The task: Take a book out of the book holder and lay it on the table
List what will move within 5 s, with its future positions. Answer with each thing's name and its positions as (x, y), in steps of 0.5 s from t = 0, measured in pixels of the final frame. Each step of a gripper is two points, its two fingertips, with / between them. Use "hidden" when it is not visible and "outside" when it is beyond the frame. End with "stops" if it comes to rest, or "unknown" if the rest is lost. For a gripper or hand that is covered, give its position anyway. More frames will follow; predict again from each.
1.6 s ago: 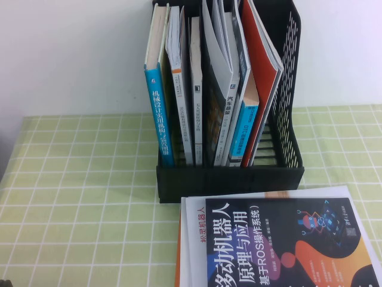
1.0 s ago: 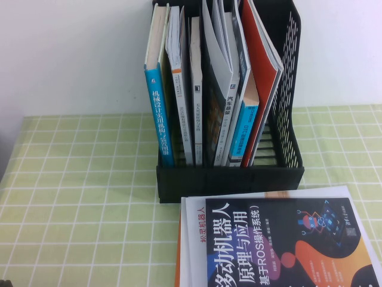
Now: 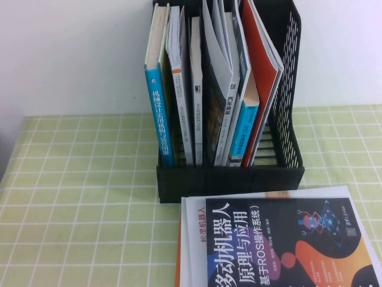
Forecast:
robot's left gripper: outside outside outside (82, 94)/(82, 94) (212, 55)/(212, 55) (248, 70)/(248, 70) (248, 70)/(248, 70) (247, 69)/(247, 69) stops
robot's right gripper: outside outside outside outside (357, 101)/(357, 101) (279, 97)/(288, 92) (274, 92)/(284, 86) (287, 82)/(298, 77) (281, 95)/(290, 89) (287, 86)/(298, 81) (281, 87)/(291, 84)

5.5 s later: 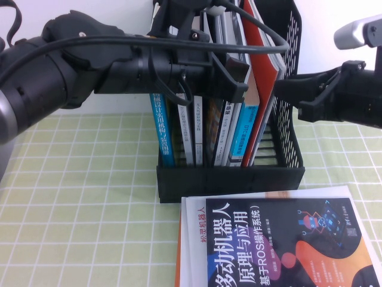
thin white brochure with desert car cover: (261, 83) (263, 83) (263, 83) (262, 83) (261, 83) (259, 83) (258, 83) (259, 83) (263, 84) (269, 90) (287, 119)
robot's left gripper: (247, 67)/(247, 67) (247, 67)/(247, 67) (247, 67)/(247, 67) (246, 66)/(246, 66) (302, 38)/(302, 38) (291, 64)/(291, 64) (277, 72)/(277, 72) (277, 67)/(277, 67) (277, 66)/(277, 66) (268, 52)/(268, 52) (186, 10)/(186, 10)
robot's right gripper: (275, 88)/(285, 84) (276, 89)/(285, 84) (274, 92)/(283, 86) (292, 77)/(303, 72) (281, 85)/(291, 81) (279, 86)/(289, 82) (279, 86)/(288, 81) (269, 97)/(278, 93) (257, 101)/(265, 96) (255, 85)/(256, 85) outside

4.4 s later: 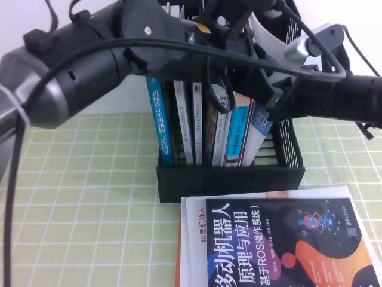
thin white brochure with desert car cover: (265, 84) (283, 114) (301, 143) (319, 172) (302, 186) (287, 216) (276, 249) stops
robot's left gripper: (275, 62)/(275, 62) (199, 14)/(199, 14) outside (15, 124)/(15, 124) outside outside outside outside outside outside outside
robot's right gripper: (253, 92)/(255, 91) outside outside (319, 167)/(319, 165) (268, 181)/(268, 180) (239, 226)/(239, 223) outside/(248, 274) (277, 255)/(278, 255) outside outside outside

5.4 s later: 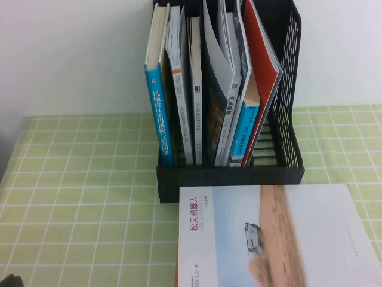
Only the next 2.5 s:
robot's left gripper: (19, 285)/(19, 285) outside stops

